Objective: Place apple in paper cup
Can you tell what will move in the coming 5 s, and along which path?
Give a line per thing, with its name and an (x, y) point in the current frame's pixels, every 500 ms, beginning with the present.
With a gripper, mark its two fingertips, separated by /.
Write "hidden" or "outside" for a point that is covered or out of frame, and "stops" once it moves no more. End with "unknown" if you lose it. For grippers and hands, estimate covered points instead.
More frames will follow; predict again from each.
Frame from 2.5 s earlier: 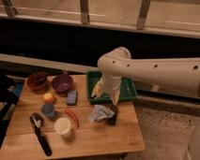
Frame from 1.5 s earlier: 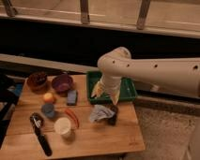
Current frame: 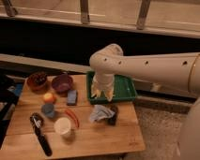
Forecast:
robot's right gripper: (96, 92)/(114, 100) (87, 90)/(105, 96) (78, 90)/(96, 96) (77, 90)/(96, 95) (76, 92)/(94, 98) (59, 90)/(77, 94) (39, 92)/(59, 94) (29, 91)/(50, 91) (30, 91)/(51, 91) (36, 92)/(55, 93) (40, 91)/(58, 93)

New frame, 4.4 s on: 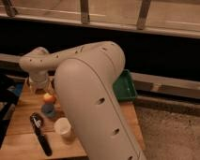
robot's right gripper: (35, 92)/(54, 93) (39, 92)/(57, 93) (44, 92)/(61, 95) (44, 93)/(61, 96) (41, 93)/(57, 96) (41, 94)/(57, 99) (40, 96)/(56, 100) (42, 95)/(58, 99) (44, 94)/(59, 100) (42, 94)/(57, 100) (43, 97)/(53, 100)

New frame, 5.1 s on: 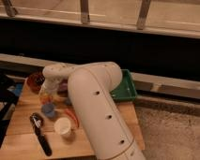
red-yellow apple: (46, 99) (46, 96) (46, 94) (48, 87) (55, 88) (56, 97) (57, 106) (57, 110) (57, 112) (59, 115) (61, 119)
robot's right gripper: (44, 97)/(52, 100) (48, 98)/(49, 98) (48, 94)/(49, 95) (51, 87)/(53, 88) (59, 88)/(60, 88) (61, 97)/(63, 97) (61, 106)/(63, 106) (61, 109)/(62, 109) (61, 109)/(62, 109) (62, 115)/(64, 114) (61, 118)/(72, 118)

